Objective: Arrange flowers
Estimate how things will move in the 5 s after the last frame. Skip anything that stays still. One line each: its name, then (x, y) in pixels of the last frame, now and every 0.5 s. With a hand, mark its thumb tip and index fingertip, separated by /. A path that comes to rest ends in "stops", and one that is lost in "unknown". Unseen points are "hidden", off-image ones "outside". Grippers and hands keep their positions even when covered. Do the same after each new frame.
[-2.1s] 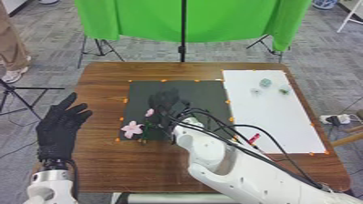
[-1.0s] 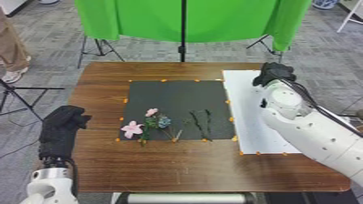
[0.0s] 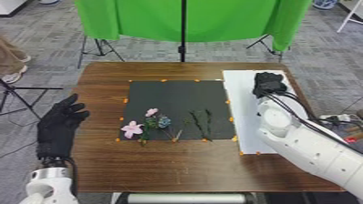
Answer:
left hand: (88, 113)/(76, 95) (89, 113)/(75, 95) (90, 113)/(75, 95) (91, 114)/(75, 95) (95, 116)/(81, 96) (99, 117)/(86, 98) (103, 118)/(92, 99) (108, 119)/(97, 100) (109, 120)/(97, 100) (106, 119)/(94, 100) (104, 119)/(93, 100)
right hand: (258, 96)/(254, 92) (230, 105)/(226, 100) (202, 114)/(198, 108) (187, 118)/(183, 112) (225, 104)/(220, 97) (264, 89)/(258, 83) (286, 87)/(280, 83) (283, 96)/(277, 95) (263, 97)/(259, 94) (219, 100)/(214, 96) (215, 96)/(210, 92)

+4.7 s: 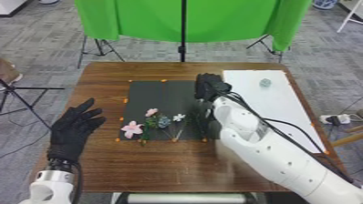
round light teal flower: (265, 83) (265, 83) (265, 83) (265, 83) (265, 83) (265, 83) hidden hidden hidden hidden (211, 124)
right hand: (201, 101)/(197, 97) (225, 93)/(219, 89) (249, 85)/(241, 81) (269, 82)/(261, 78) (275, 92)/(269, 91) (268, 92)/(263, 92) (264, 92)/(260, 92) (248, 94)/(244, 92) (233, 95)/(229, 91) (219, 103)/(219, 92) (212, 103)/(215, 88)

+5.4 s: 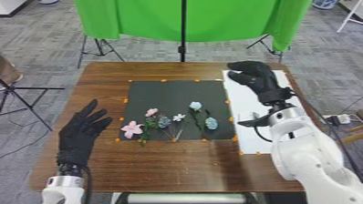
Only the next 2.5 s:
right hand: (229, 74)/(229, 65) (234, 111)/(237, 90) (231, 122)/(236, 97) (229, 121)/(235, 97) stops

